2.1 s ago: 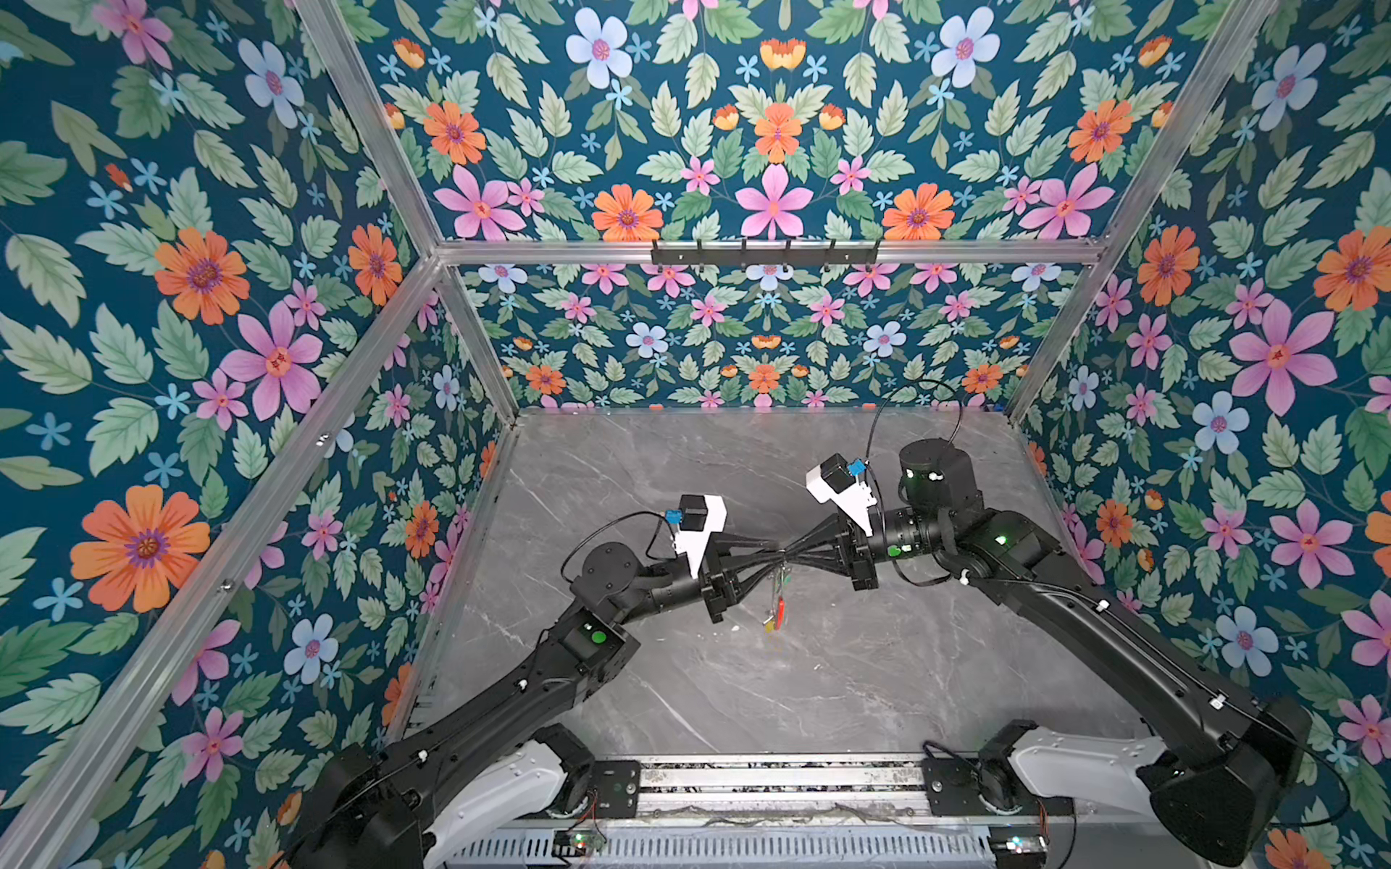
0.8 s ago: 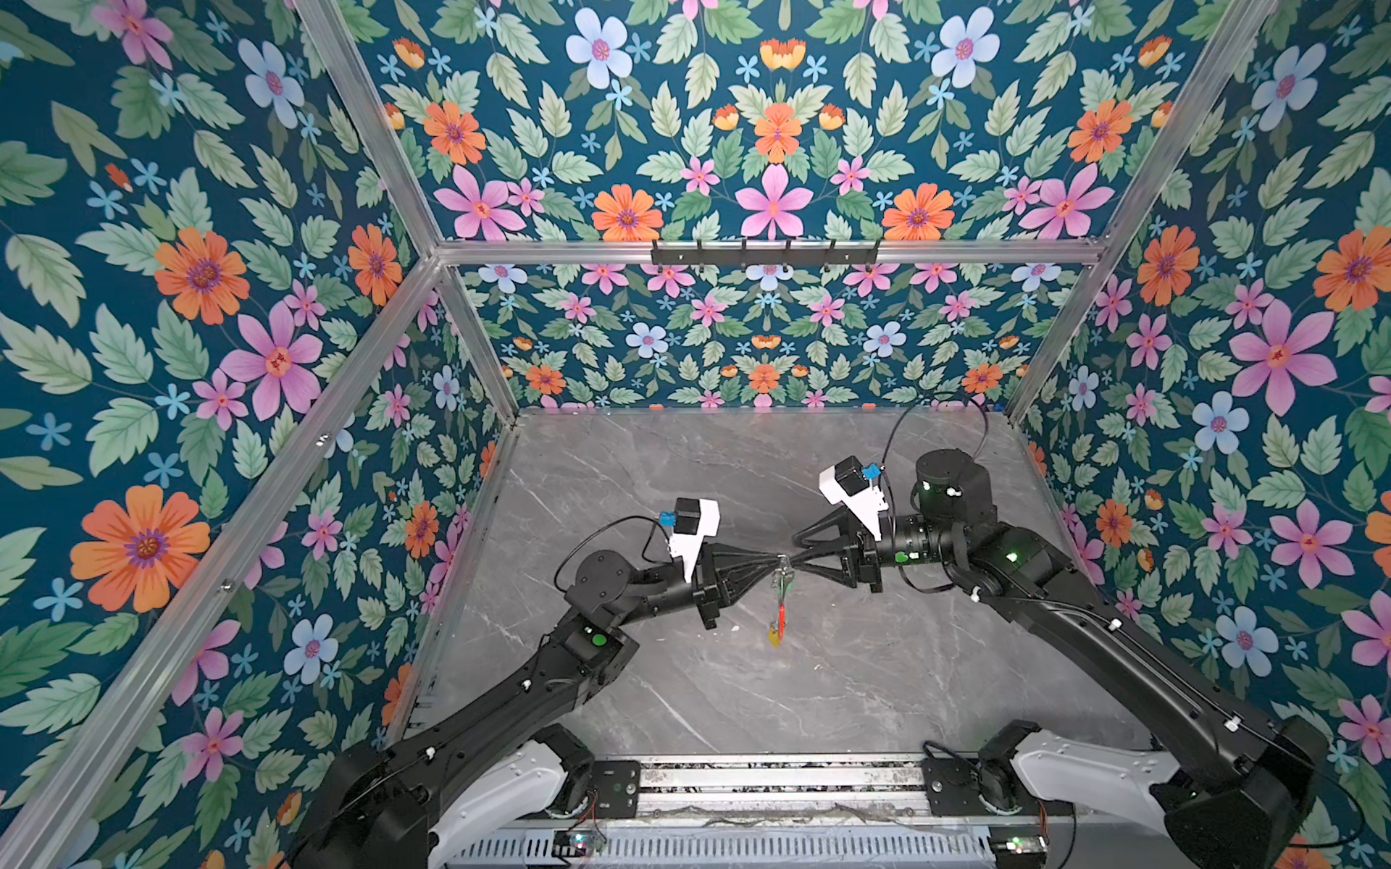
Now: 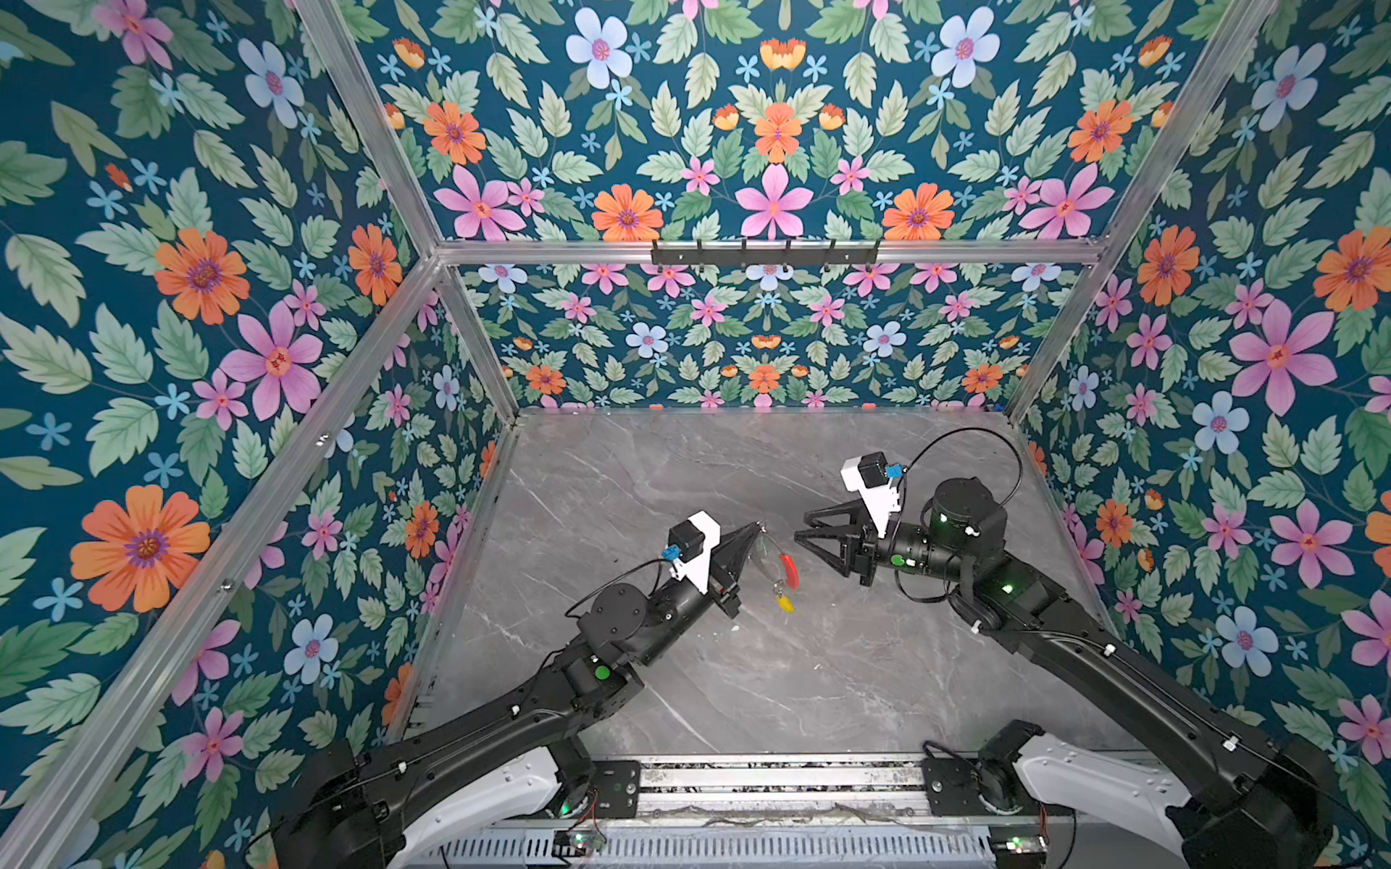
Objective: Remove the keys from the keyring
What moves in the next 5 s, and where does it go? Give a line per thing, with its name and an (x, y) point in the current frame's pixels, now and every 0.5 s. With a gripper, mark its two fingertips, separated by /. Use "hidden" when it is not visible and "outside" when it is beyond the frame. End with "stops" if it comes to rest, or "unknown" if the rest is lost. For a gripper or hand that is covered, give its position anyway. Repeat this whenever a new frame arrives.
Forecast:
yellow-capped key: (782, 602) (763, 600) (739, 604) (745, 587) (785, 622) (747, 604) (746, 610) (779, 631) (764, 623) stops
robot's right gripper: (796, 534)/(805, 519) (795, 534)/(804, 519) (793, 539)/(802, 524) (777, 574)/(784, 553) (791, 572)/(799, 548) (788, 558)/(802, 534) (774, 569)/(782, 545) (769, 570)/(775, 550) (775, 565)/(776, 560) (771, 575)/(778, 552) (769, 565)/(775, 548)

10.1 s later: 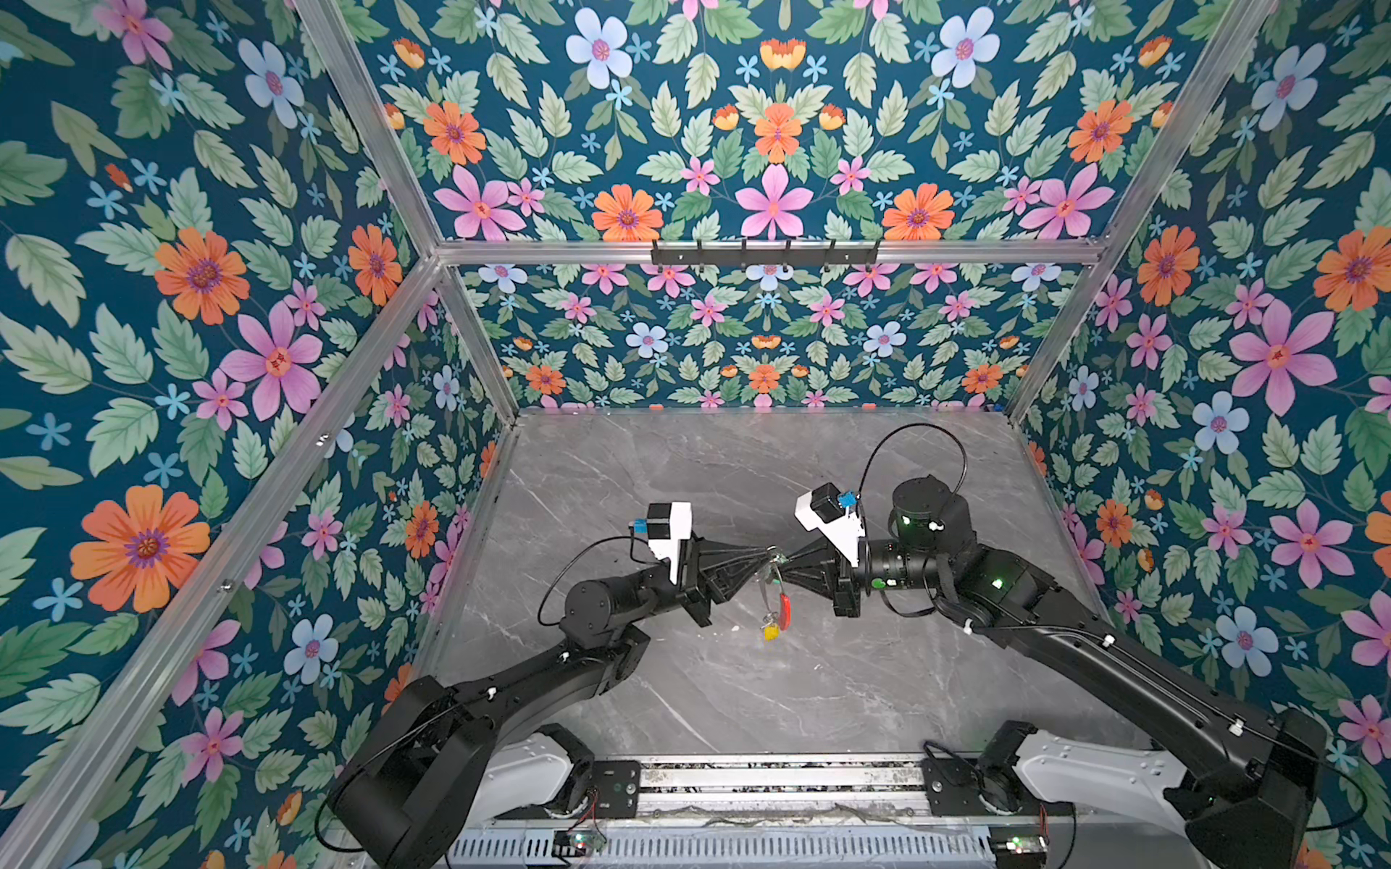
robot's left gripper: (767, 553)/(767, 553) (767, 553)/(767, 553) (767, 555)/(767, 555) (775, 552)/(775, 552) (774, 550)/(774, 550) (773, 547)/(773, 547) (773, 547)/(773, 547) (767, 530)/(768, 550) (783, 508)/(791, 524) (788, 538)/(795, 557) (795, 550)/(797, 556)
robot's right gripper: (775, 570)/(775, 569) (774, 571)/(775, 569) (798, 579)/(806, 557) (802, 549)/(806, 524) (789, 556)/(789, 543) (783, 558)/(783, 551) (781, 553)/(782, 553) (795, 551)/(795, 550) stops

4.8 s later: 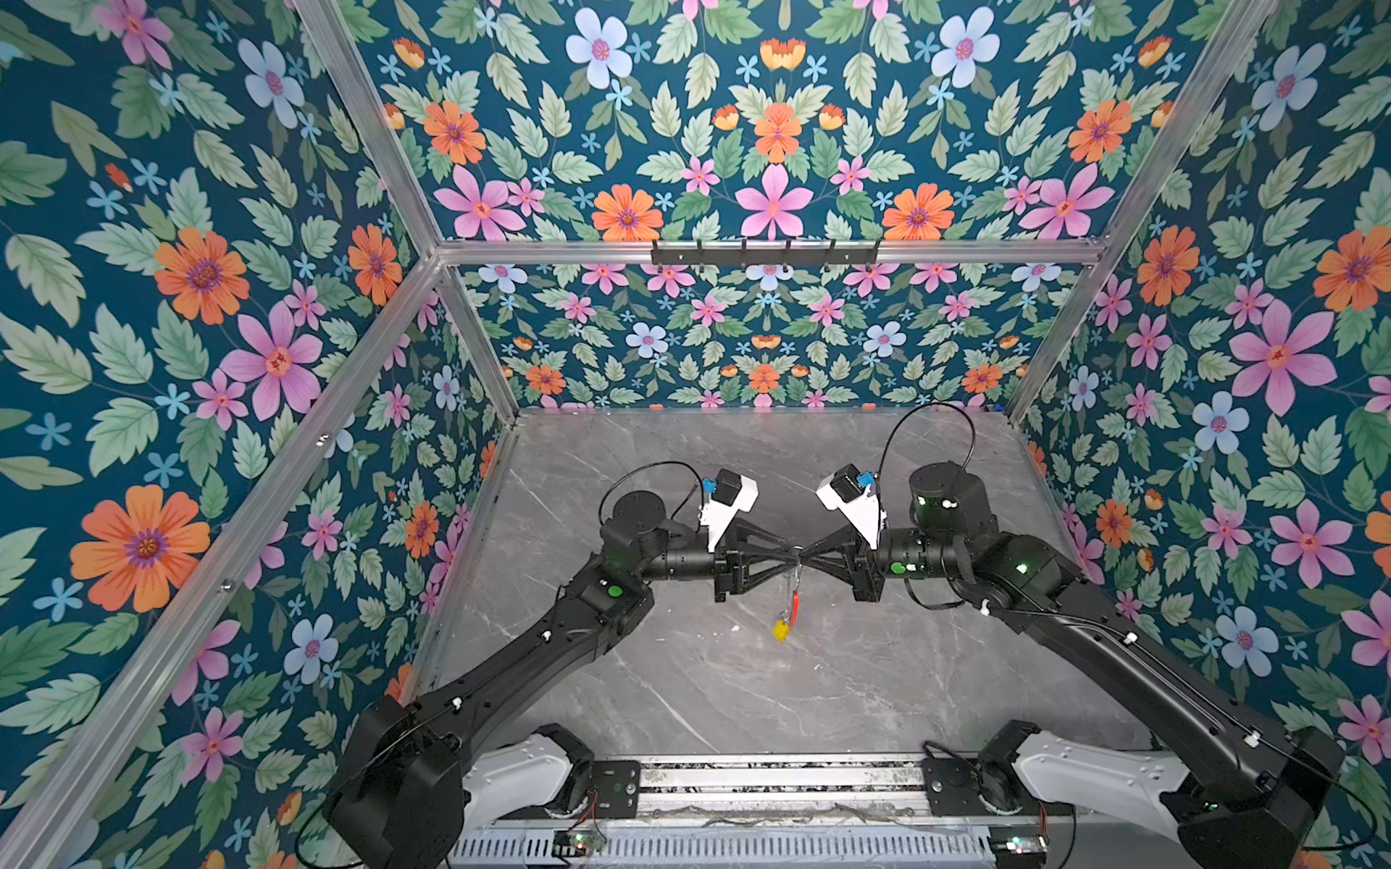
robot's right gripper: (801, 557)/(801, 556) (799, 557)/(800, 557) (798, 557)/(798, 557) (809, 557)/(818, 540) (802, 576)/(810, 552) (796, 578)/(803, 553) (786, 576)/(794, 550) (786, 569)/(791, 556) (780, 575)/(783, 568) stops

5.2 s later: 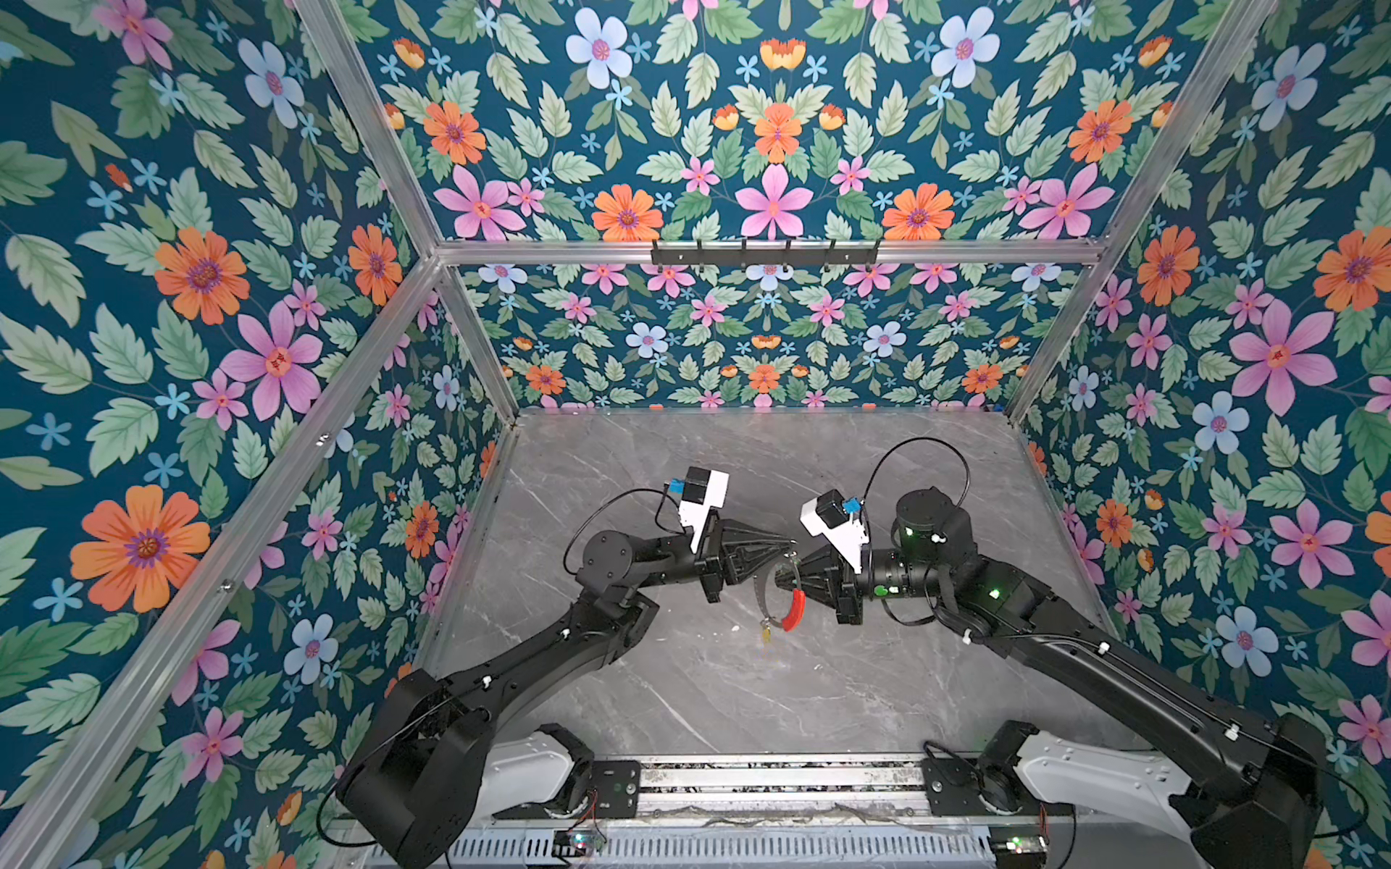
yellow-capped key: (765, 632) (753, 641) (775, 639) (798, 627) (774, 643) (770, 640) (784, 620) (791, 615) (790, 631) (789, 646) (791, 648)
robot's left gripper: (790, 542)/(790, 542) (790, 547)/(790, 547) (791, 551)/(791, 551) (790, 554)/(790, 554) (792, 554)/(792, 554) (790, 550)/(790, 550) (791, 548)/(791, 548) (786, 525)/(786, 540) (792, 527)/(796, 542) (808, 566)/(809, 577) (806, 573)/(806, 573)
robot's right gripper: (777, 580)/(777, 579) (781, 587)/(783, 574) (826, 573)/(834, 548) (798, 555)/(801, 539) (796, 559)/(797, 549) (796, 563)/(797, 555) (795, 559)/(795, 559) (803, 559)/(804, 559) (814, 568)/(815, 568) stops

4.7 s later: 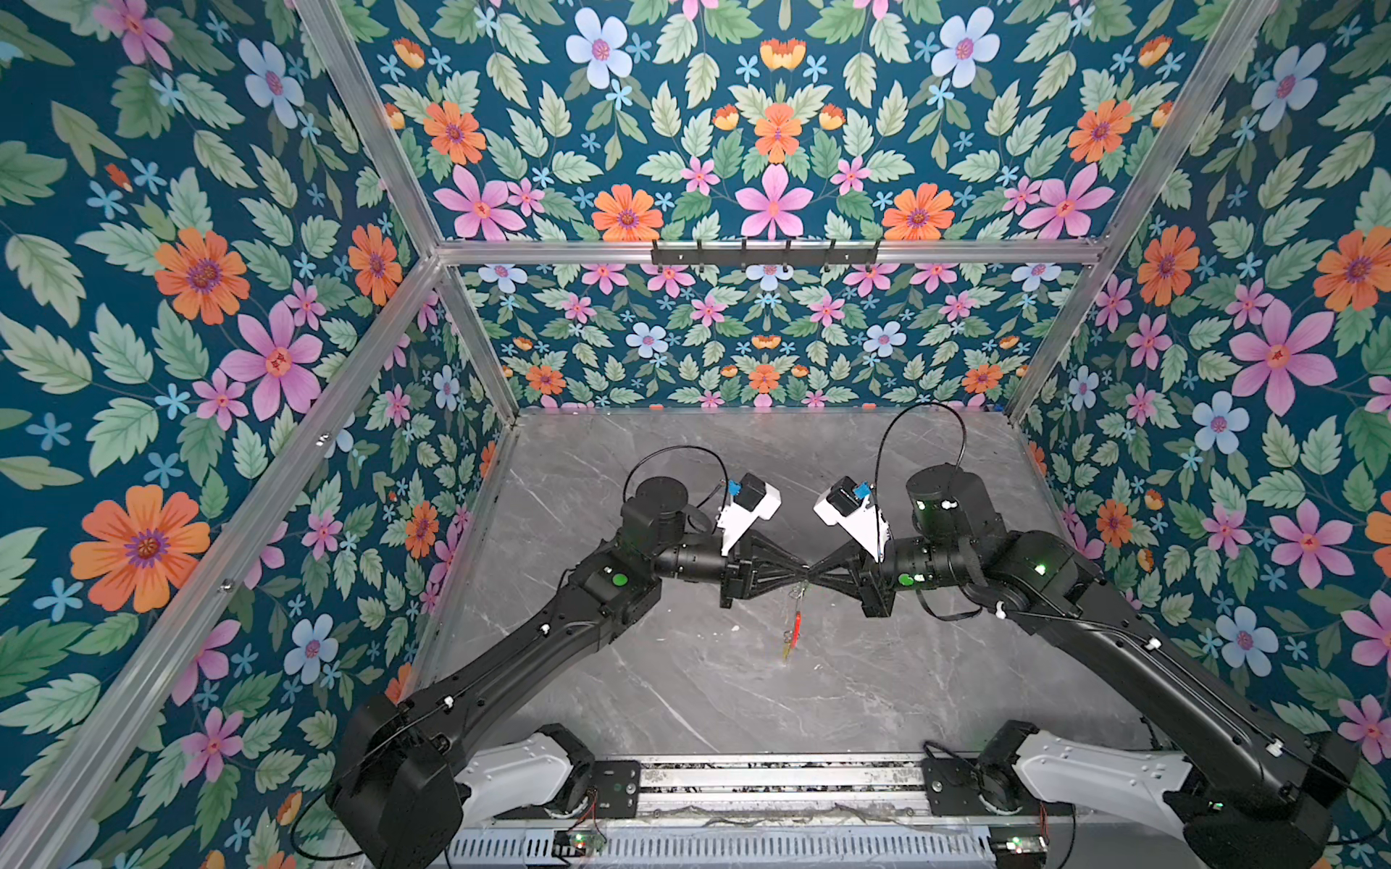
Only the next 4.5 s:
yellow-capped key: (787, 650) (793, 647) (785, 647) (777, 652) (774, 651) (793, 629) (784, 628) (791, 651) (761, 637) (785, 646)
robot's right gripper: (809, 575)/(809, 574) (808, 577)/(815, 561) (814, 584)/(824, 557) (803, 597)/(808, 570) (802, 593)/(802, 588) (797, 591)/(797, 590) (785, 593)/(785, 592) (793, 599)/(795, 585) (810, 568)/(814, 545) (793, 571)/(793, 561)

